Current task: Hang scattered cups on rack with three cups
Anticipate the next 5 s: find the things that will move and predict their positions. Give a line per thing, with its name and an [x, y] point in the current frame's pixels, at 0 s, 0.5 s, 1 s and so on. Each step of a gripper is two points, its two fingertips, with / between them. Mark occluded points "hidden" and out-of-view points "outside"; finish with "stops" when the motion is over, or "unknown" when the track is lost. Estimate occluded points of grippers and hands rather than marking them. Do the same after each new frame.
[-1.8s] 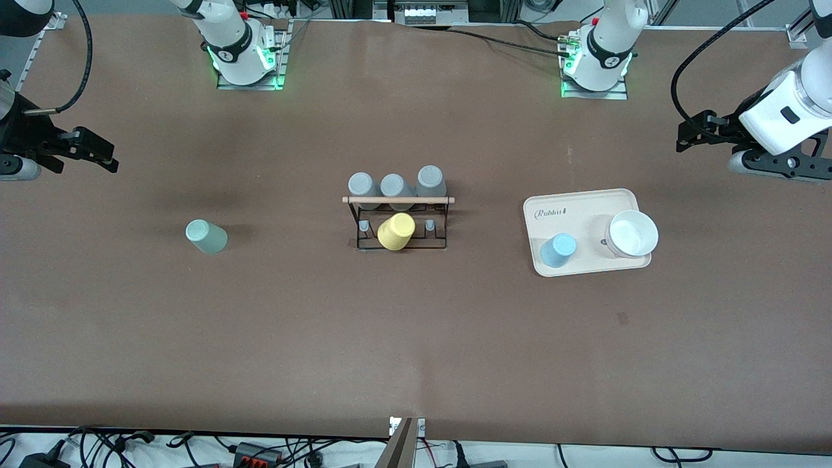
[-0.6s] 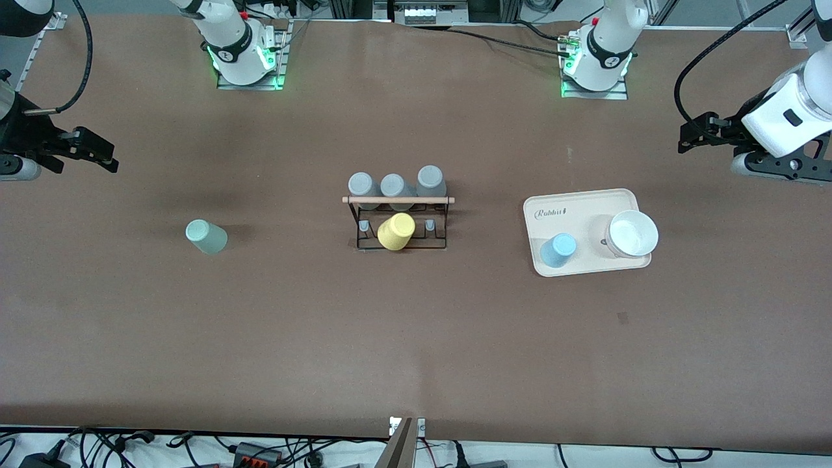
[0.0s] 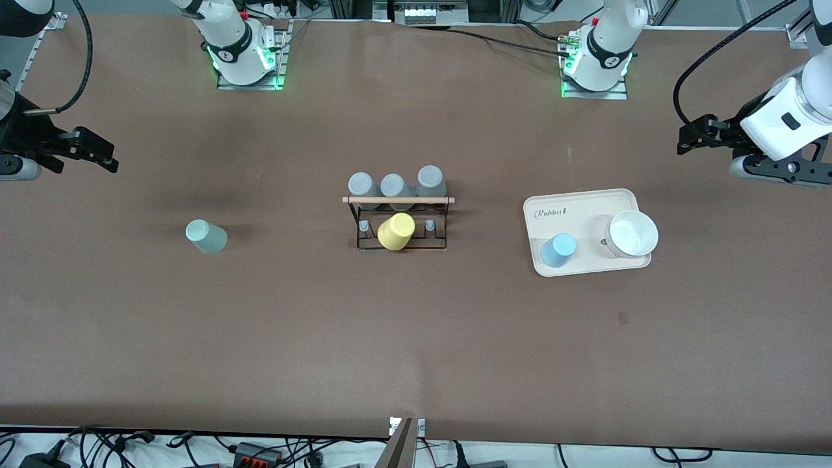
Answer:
light blue cup: [558, 250] [558, 250] [558, 250] [558, 250] [558, 250] [558, 250] [558, 250] [559, 253] [543, 256] [501, 253] [459, 250]
robot's left gripper: [681, 150]/[732, 156] [676, 152]/[725, 159] [636, 172]/[680, 182] [604, 235]/[642, 242] [568, 249]/[602, 253] [552, 247]/[586, 248] [542, 244]/[574, 245] [550, 246]/[574, 247] [545, 249]/[570, 250] [486, 254]/[509, 243] [446, 252]/[465, 235]

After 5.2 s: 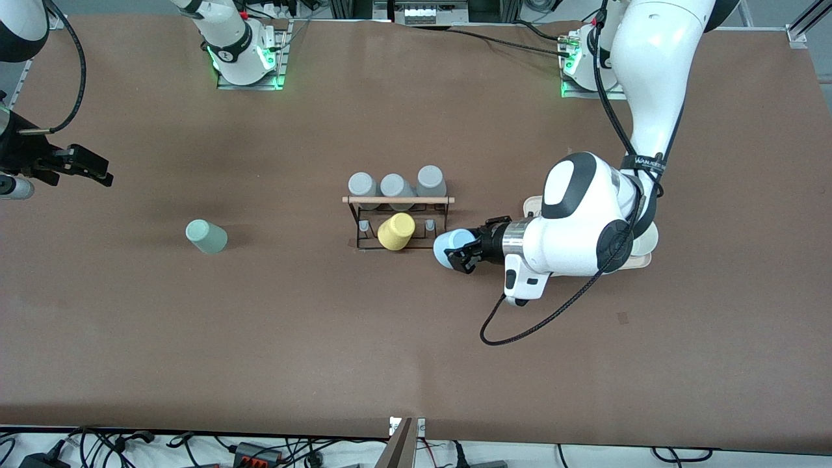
light blue cup: [454, 248] [442, 236] [432, 228] stops
robot's left gripper: [447, 252]/[466, 234] [437, 240]/[456, 222] [426, 233]/[446, 216] [424, 236]/[453, 215] [530, 235]/[563, 206] [647, 193]/[687, 164] [663, 170]/[710, 152] [635, 150]/[686, 142] [654, 140]/[705, 134] [682, 149]/[734, 145] [684, 144]/[735, 141]
robot's right gripper: [59, 181]/[108, 182] [58, 183]/[107, 184] [58, 183]/[108, 184] [58, 183]/[108, 184] [59, 183]/[109, 184] [104, 199]/[149, 198] [152, 227]/[192, 224] [168, 237]/[204, 236] [176, 236]/[211, 235] [182, 235]/[216, 234] [185, 235]/[218, 234]

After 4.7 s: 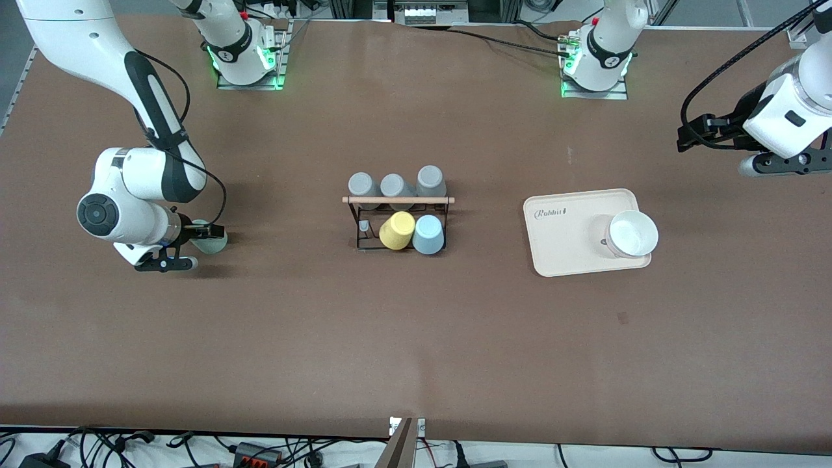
mint green cup: [207, 237] [207, 237] [213, 237] [278, 240] [336, 239] [357, 235] [365, 234] stops
robot's right gripper: [184, 235]/[218, 235] [190, 235]/[215, 235] [193, 235]/[219, 233] [255, 239]/[285, 234] [318, 231]/[348, 230] [339, 226]/[367, 227] [346, 225]/[374, 226] [356, 229]/[383, 232] [355, 230]/[382, 233] [354, 230]/[383, 233] [349, 230]/[385, 235]

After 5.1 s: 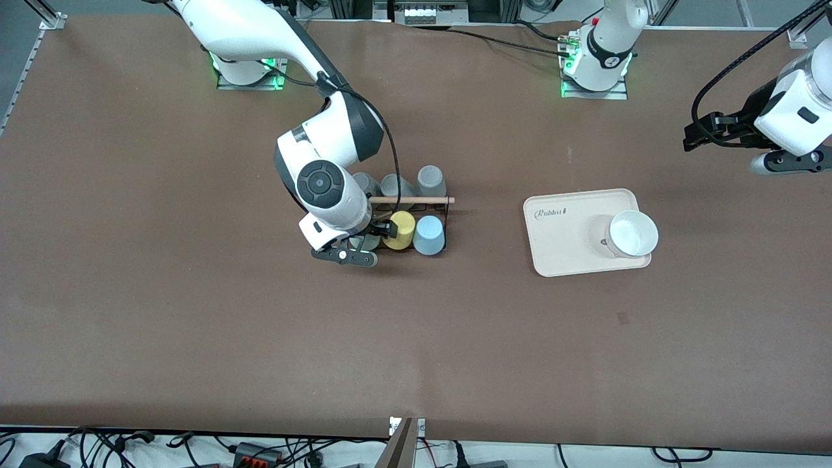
robot's right gripper: [347, 229]/[384, 235] [331, 234]/[370, 241] [262, 244]/[303, 255] [141, 250]/[186, 255] [81, 232]/[132, 235] [23, 215]/[78, 217] [46, 209]/[98, 209] [49, 180]/[101, 180] stops

